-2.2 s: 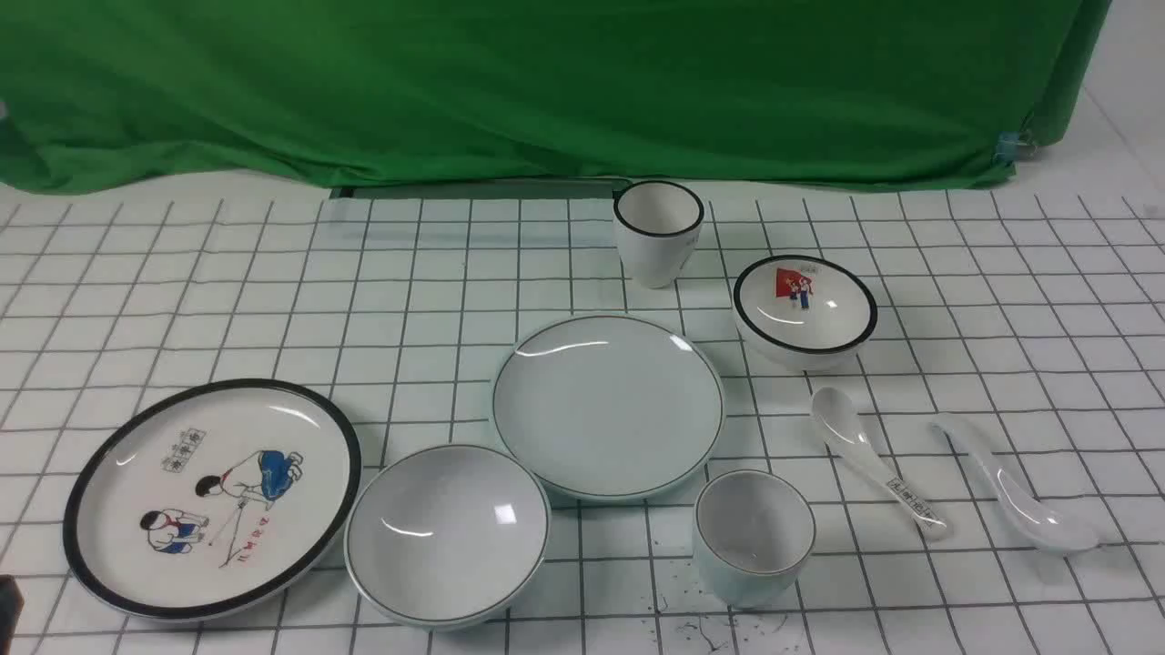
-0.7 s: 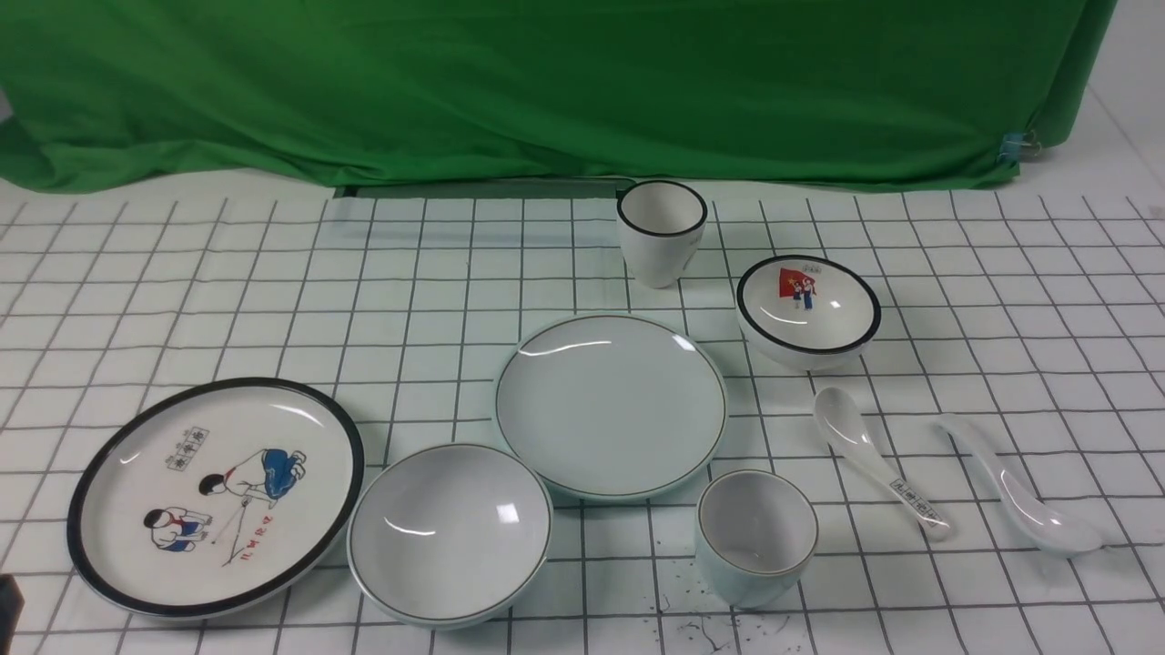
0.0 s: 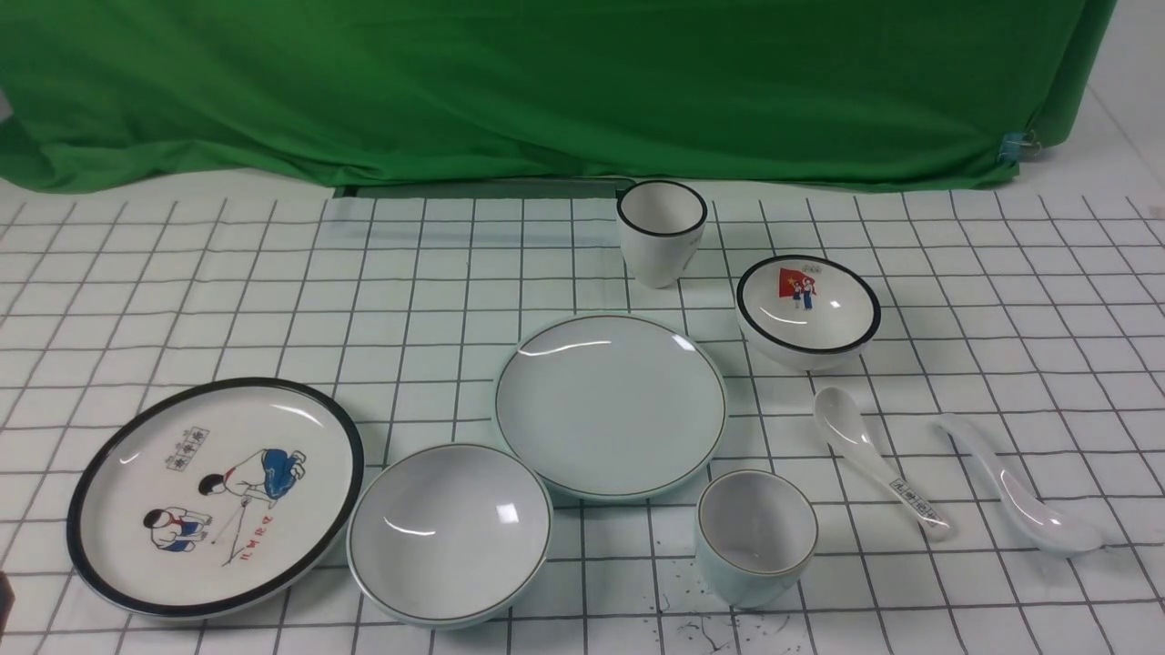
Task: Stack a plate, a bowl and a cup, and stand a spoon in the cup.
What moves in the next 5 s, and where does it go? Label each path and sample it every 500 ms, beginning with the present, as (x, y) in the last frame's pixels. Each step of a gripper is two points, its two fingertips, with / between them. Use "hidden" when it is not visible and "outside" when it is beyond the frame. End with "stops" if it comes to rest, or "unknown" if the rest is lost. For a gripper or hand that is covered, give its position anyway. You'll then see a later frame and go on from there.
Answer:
pale blue bowl: (450, 537) (450, 537) (450, 537) (450, 537) (452, 538) (454, 540) (517, 444) (600, 326) (606, 375) stops
robot's left gripper: outside outside outside (39, 495)/(41, 495) (301, 543)/(347, 566) (373, 499)/(437, 525) (397, 480)/(401, 482) (549, 295)/(553, 297) (544, 352)/(547, 353) (506, 286)/(554, 299) (325, 128)/(343, 136)
robot's right gripper: outside outside outside outside (966, 506)/(967, 504) (964, 505)/(967, 500) (963, 489)/(967, 482) (972, 476)/(976, 469) (956, 456)/(961, 449) (894, 468)/(931, 418) (793, 478)/(844, 421)

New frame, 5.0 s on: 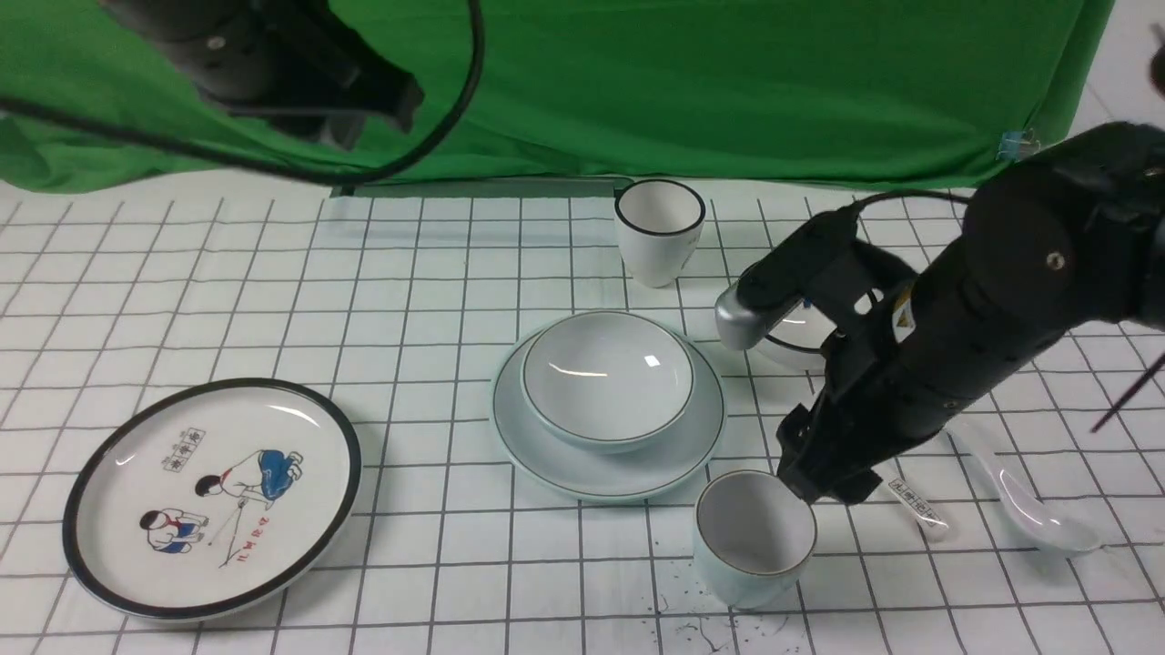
pale blue cup: (754, 537) (753, 488) (686, 364) (637, 314) (628, 331) (619, 348) stops
plain pale ceramic spoon: (1021, 489) (1021, 489) (1021, 489) (1021, 489) (1021, 489) (1021, 489) (1021, 489) (1008, 434) (857, 286) (627, 218) (599, 266)
robot's left gripper: (325, 128)/(343, 136) (304, 444)/(304, 444) (315, 405)/(316, 405) (317, 398)/(318, 398) (307, 394)/(308, 394) (310, 382)/(311, 382) (313, 374)/(313, 374) (312, 374)/(313, 374) (318, 356)/(319, 356) (320, 351)/(320, 351) (322, 345)/(322, 345)
robot's right gripper: (793, 478)/(844, 421) (775, 505)/(793, 485) (711, 265)/(719, 257) (643, 323)/(651, 317) (651, 311)/(709, 262) (983, 329)/(1049, 292) (943, 442)/(998, 406) (949, 451)/(966, 440) (812, 177)/(835, 168) (549, 143)/(573, 130) (543, 228)/(563, 215)

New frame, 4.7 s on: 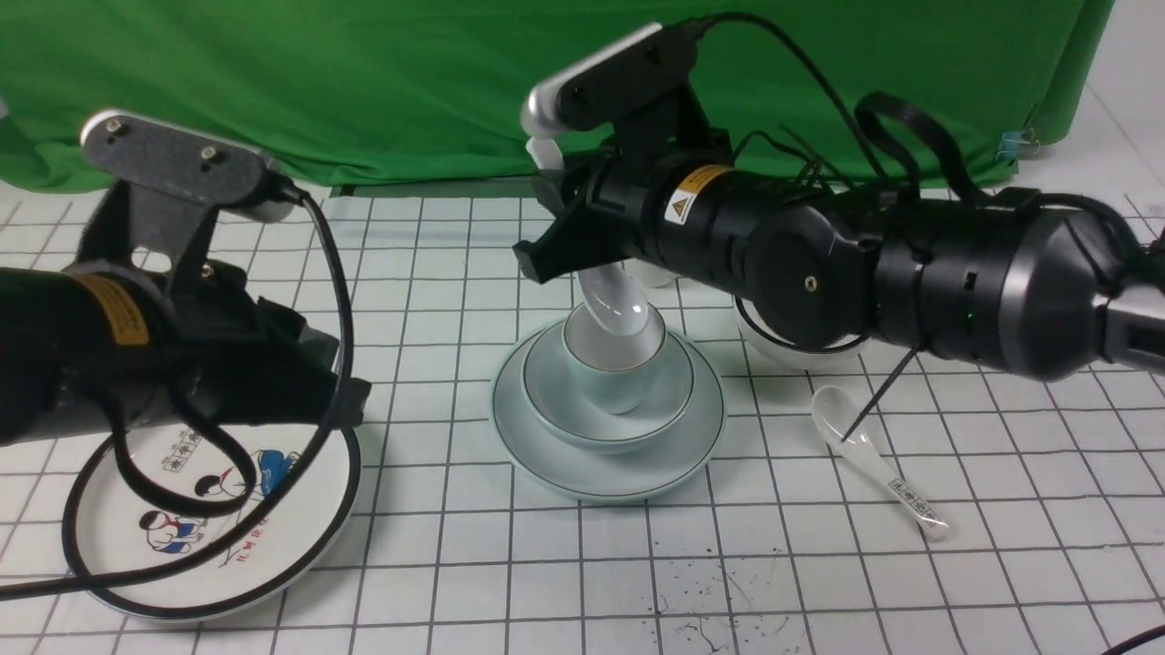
plain pale ceramic spoon: (593, 247) (603, 278) (606, 304) stops
robot's left gripper: (320, 350)/(321, 350) (322, 342)/(323, 342) (256, 370)/(257, 370) (18, 490)/(19, 491) outside outside outside outside outside outside outside
robot's right gripper: (544, 184)/(566, 171) (554, 227)/(577, 212) (594, 162)/(611, 152) outside (1089, 113)/(1098, 105) (1096, 141)/(1108, 131) outside outside outside stops

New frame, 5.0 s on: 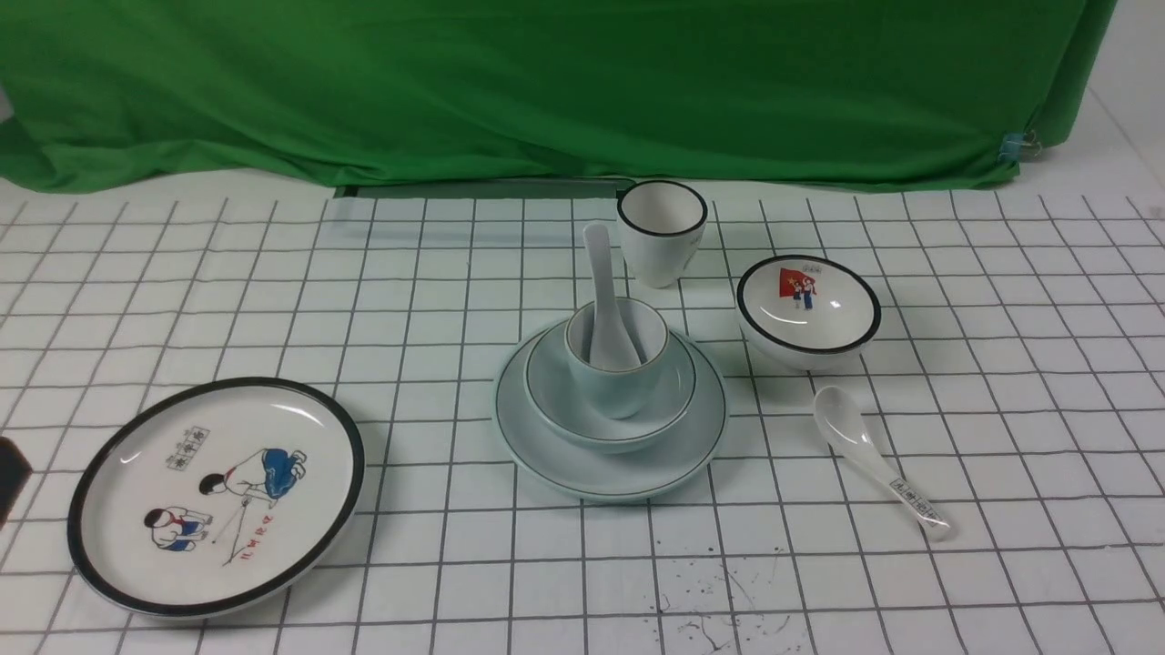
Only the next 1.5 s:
robot's left gripper: outside outside/(1, 578) (6, 595)/(8, 595) (6, 595)/(8, 595)

